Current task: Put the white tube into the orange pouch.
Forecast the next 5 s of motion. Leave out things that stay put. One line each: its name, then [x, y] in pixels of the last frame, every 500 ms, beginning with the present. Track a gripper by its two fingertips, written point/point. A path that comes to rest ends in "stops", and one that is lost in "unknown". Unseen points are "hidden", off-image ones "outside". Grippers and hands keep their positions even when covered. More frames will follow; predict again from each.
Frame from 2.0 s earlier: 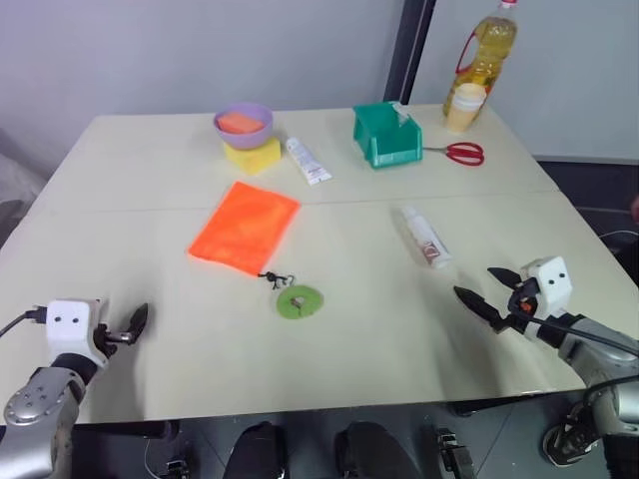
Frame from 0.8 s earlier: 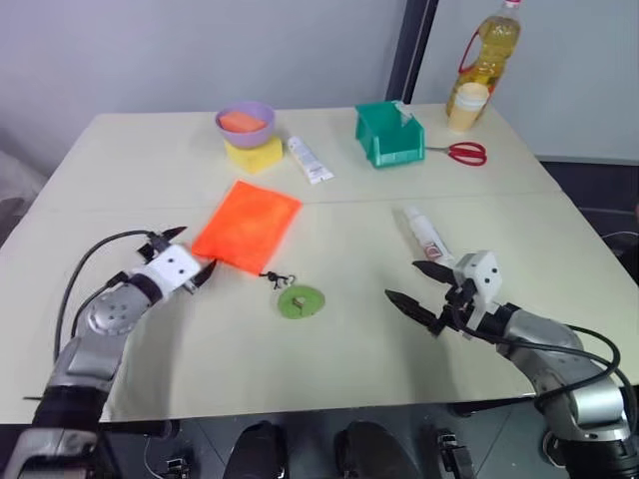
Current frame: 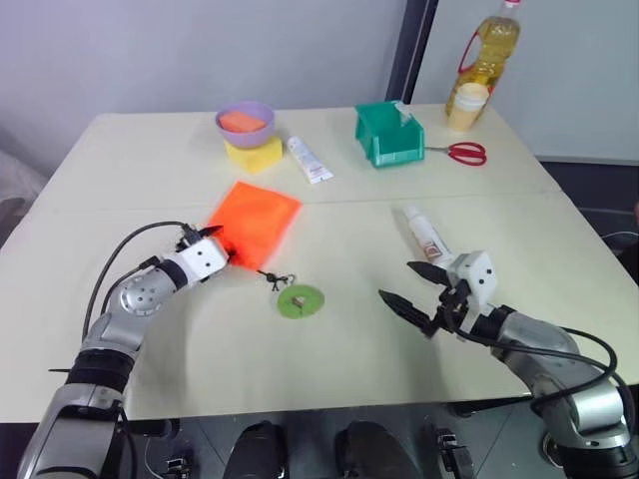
orange drawstring pouch: [248, 227] [252, 222] [258, 220] [258, 228] [254, 229] [252, 230] [249, 230] [247, 230] [260, 235] [272, 241] [272, 238]
white cylindrical tube: [426, 237] [426, 237] [426, 237] [426, 237] [407, 252] [318, 274] [299, 274] [284, 272] [288, 261] [288, 249] [276, 250]
green round felt tag: [300, 301] [300, 301] [300, 301] [300, 301] [300, 301] [300, 301] [300, 301] [300, 301] [297, 296] [297, 294] [312, 290]
left gripper: [223, 226]/[235, 251] [243, 231]/[244, 238] [269, 221]/[270, 227] [272, 217]/[275, 221] [262, 216]/[265, 220] [257, 218]/[259, 222] [246, 224]/[248, 228] [238, 230]/[240, 234] [273, 238]/[275, 243] [304, 246]/[305, 251] [286, 246]/[287, 250]
right gripper: [378, 290]/[406, 263] [380, 283]/[410, 256] [399, 258]/[432, 238] [421, 249]/[439, 242] [401, 262]/[419, 252] [326, 291]/[340, 273] [307, 291]/[321, 275] [290, 288]/[305, 272] [290, 273]/[303, 258] [287, 258]/[299, 244] [276, 264]/[298, 242]

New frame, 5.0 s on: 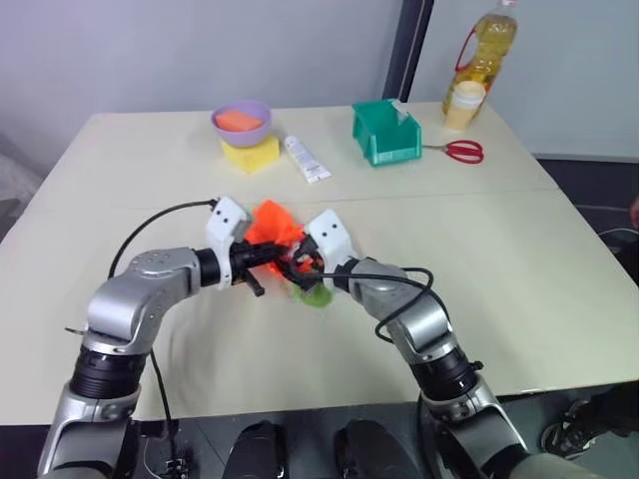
orange drawstring pouch: [272, 238] [272, 242] [276, 243] [279, 244] [279, 244] [282, 244] [289, 246] stops
white cylindrical tube: [276, 250] [270, 255] [280, 250] [283, 252] [284, 253] [284, 254] [286, 254] stops
green round felt tag: [312, 290] [319, 282] [320, 281] [327, 277] [359, 260] [375, 225] [388, 231] [395, 238] stops
left gripper: [286, 246]/[287, 250] [261, 244]/[262, 247] [276, 237]/[280, 242] [257, 228]/[275, 240] [229, 233]/[248, 250] [275, 231]/[293, 261] [331, 221]/[344, 262] [356, 225]/[362, 264] [364, 232]/[367, 263] [365, 237]/[367, 256] [363, 239]/[364, 252]
right gripper: [276, 264]/[298, 242] [301, 293]/[324, 258] [304, 307]/[324, 273] [319, 289]/[327, 273] [358, 268]/[364, 260] [374, 229]/[384, 219] [388, 234]/[397, 225] [395, 242]/[404, 233] stops

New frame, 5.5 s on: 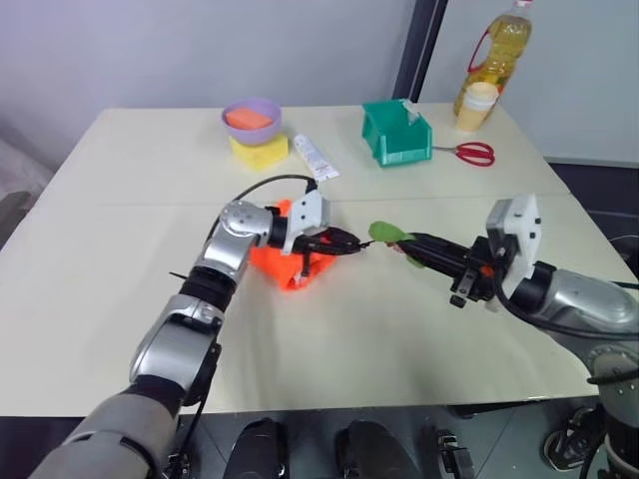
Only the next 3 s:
green round felt tag: [395, 238] [398, 239] [399, 245] [401, 242] [374, 283] [382, 288] [388, 296]
left gripper: [360, 242]/[361, 249] [346, 244]/[346, 251] [312, 255]/[312, 261] [313, 258]/[313, 264] [279, 221]/[293, 254] [237, 229]/[258, 257] [202, 243]/[229, 265]
right gripper: [395, 242]/[404, 234] [398, 241]/[407, 233] [401, 245]/[410, 237] [402, 242]/[412, 234] [383, 268]/[413, 236] [396, 281]/[426, 250] [409, 294]/[438, 265]

